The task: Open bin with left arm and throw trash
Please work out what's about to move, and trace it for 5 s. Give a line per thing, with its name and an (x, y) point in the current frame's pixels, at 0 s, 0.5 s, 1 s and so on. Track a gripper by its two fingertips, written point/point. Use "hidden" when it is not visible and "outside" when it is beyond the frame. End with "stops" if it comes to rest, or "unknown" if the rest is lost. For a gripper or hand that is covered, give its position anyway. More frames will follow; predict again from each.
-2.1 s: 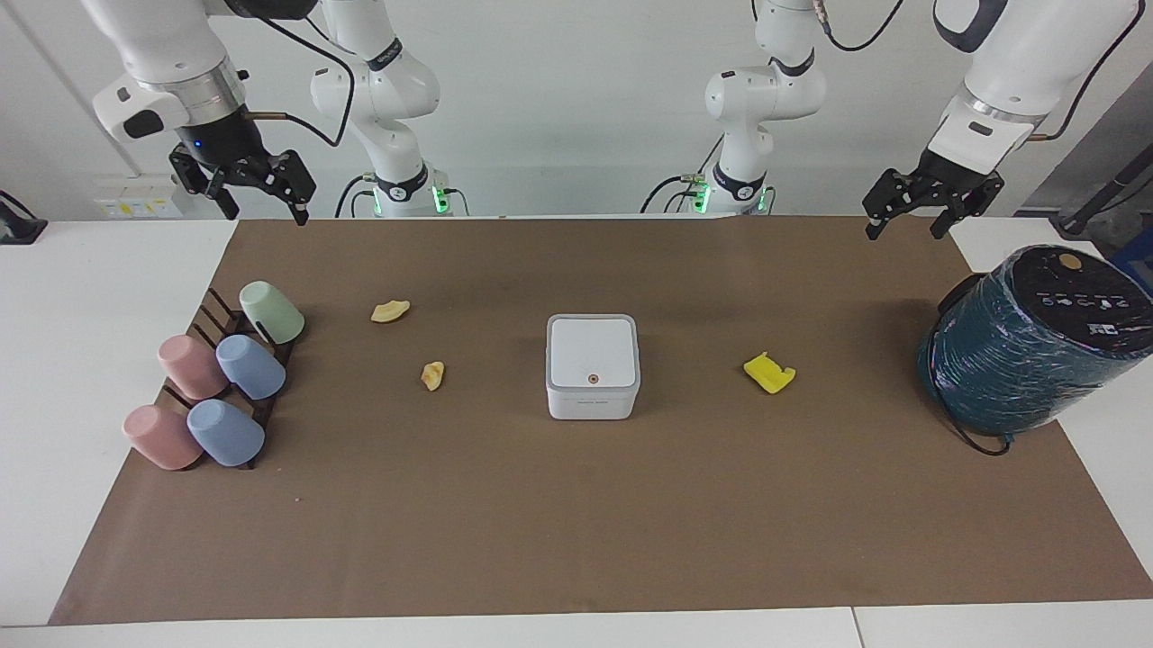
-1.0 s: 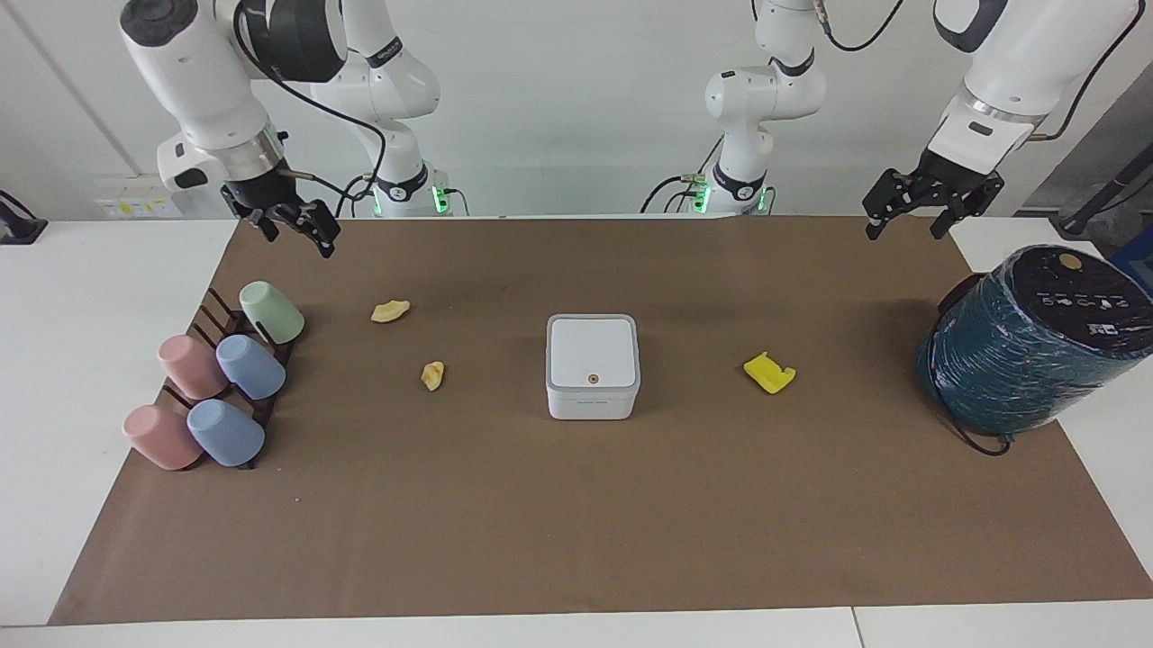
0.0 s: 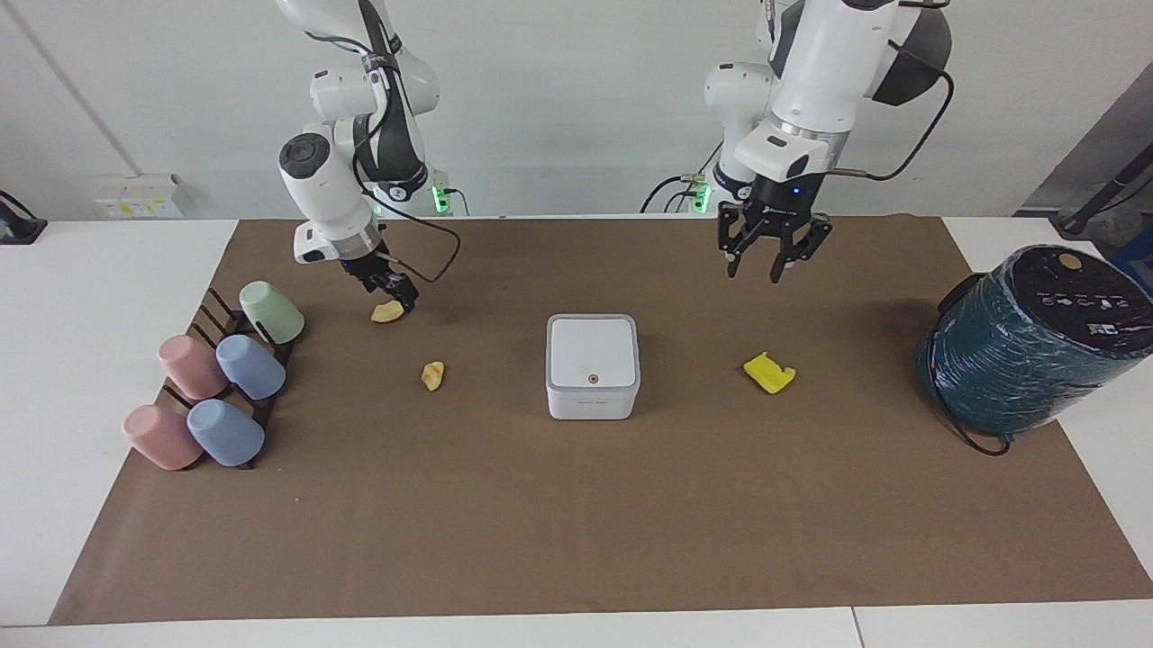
long pale yellow scrap: (389, 311) (389, 311) (391, 313) (380, 307) (352, 283) (390, 270) (496, 287) (579, 321) (585, 341) stops
robot's left gripper: (733, 274)/(775, 279) (649, 335)/(650, 335) (618, 361)/(619, 361) (604, 373)/(604, 373) (590, 372)/(590, 373) (626, 320)/(627, 320) (696, 309)/(697, 310) (729, 350)/(753, 351) (737, 370)/(786, 372) (748, 375)/(768, 377) (760, 383)/(763, 383)
robot's right gripper: (375, 291)/(409, 310) (377, 303)/(410, 322) (385, 309)/(407, 319) (388, 310)/(391, 311) (357, 281)/(361, 283) (397, 269)/(400, 270) (501, 288)/(504, 290) (585, 321)/(588, 323) (591, 342)/(594, 345) (587, 338)/(603, 353) (578, 329)/(609, 355)

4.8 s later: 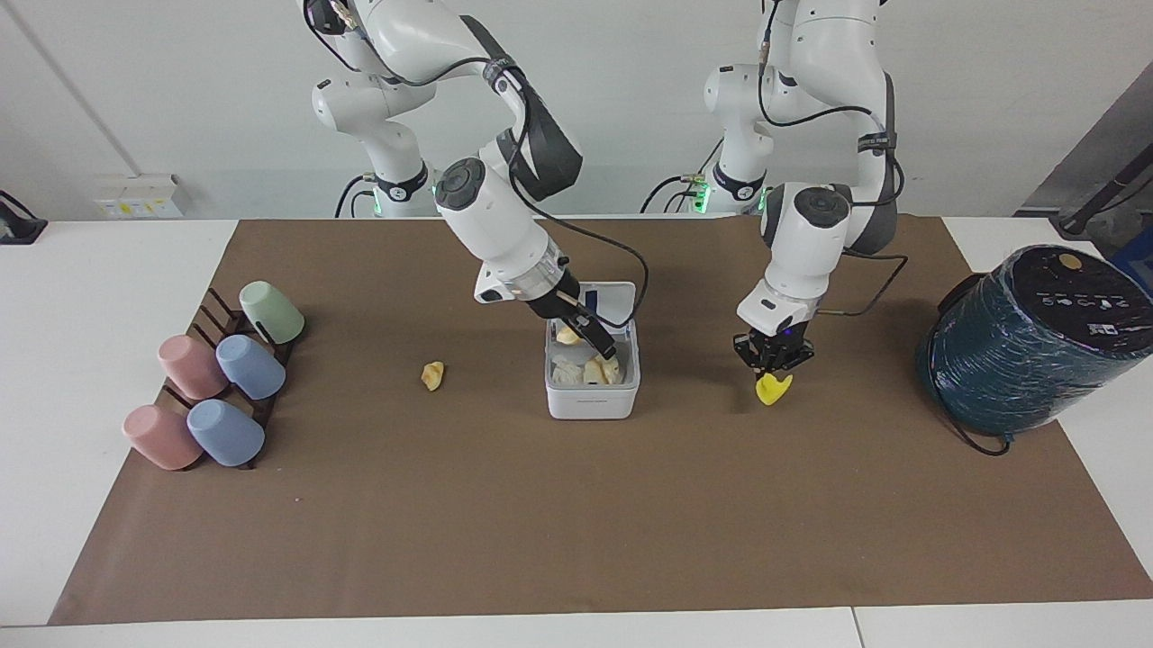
long pale yellow scrap: (573, 335) (582, 356) stops
small pale yellow scrap: (432, 376) (432, 376) (432, 376) (432, 376) (432, 376) (432, 376) (432, 376) (431, 359) (484, 349) (561, 355) (589, 364)
bright yellow scrap: (773, 385) (750, 378) (675, 358) (599, 340) (588, 372) stops
robot's left gripper: (761, 382)/(764, 382) (739, 373)/(741, 373) (665, 354)/(667, 355) (585, 334)/(597, 338) (566, 319)/(619, 337) (630, 335)/(684, 345) (749, 312)/(805, 315) (844, 264)/(908, 265) (858, 246)/(922, 246) (863, 249)/(927, 249) (878, 247)/(942, 246)
robot's right gripper: (579, 329)/(609, 355) (579, 329)/(610, 354) (485, 318)/(530, 330) (396, 342)/(448, 338) (403, 358)/(450, 355) (410, 366)/(449, 364) (430, 372)/(441, 372) (436, 360)/(438, 360) (487, 336)/(489, 337) (576, 352)/(577, 354) (589, 349)/(601, 360)

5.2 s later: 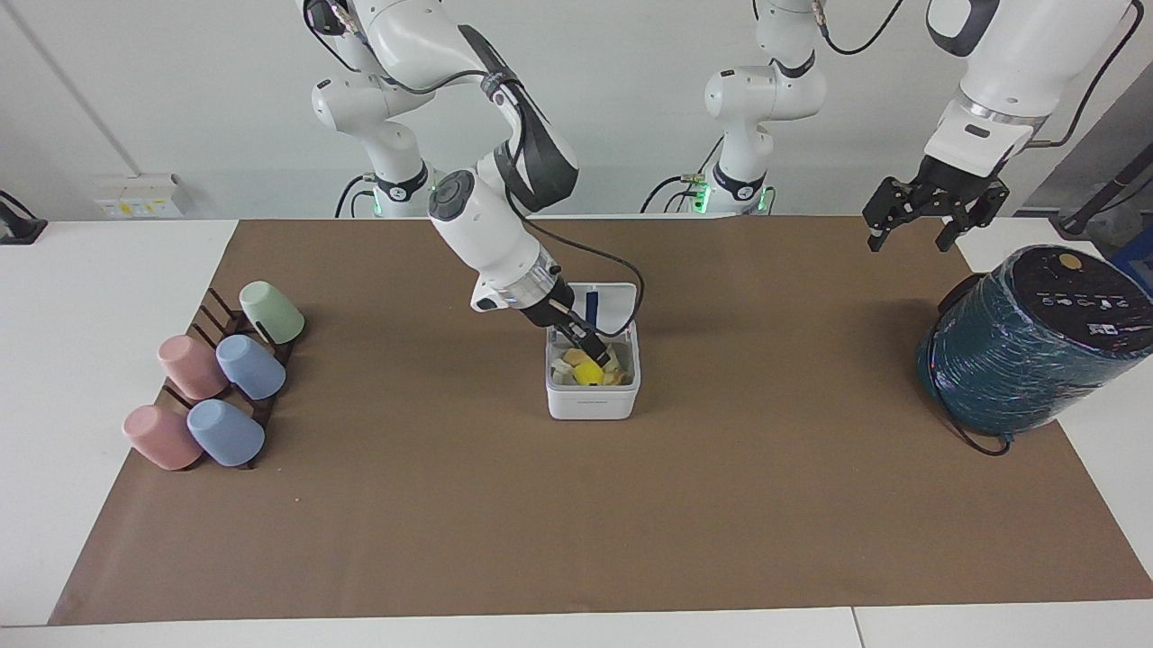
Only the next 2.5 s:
robot's right gripper: (584, 344)/(603, 362) (555, 337)/(587, 359) (421, 338)/(469, 348) (295, 306)/(354, 312) (233, 218)/(298, 222) (235, 218)/(300, 221)

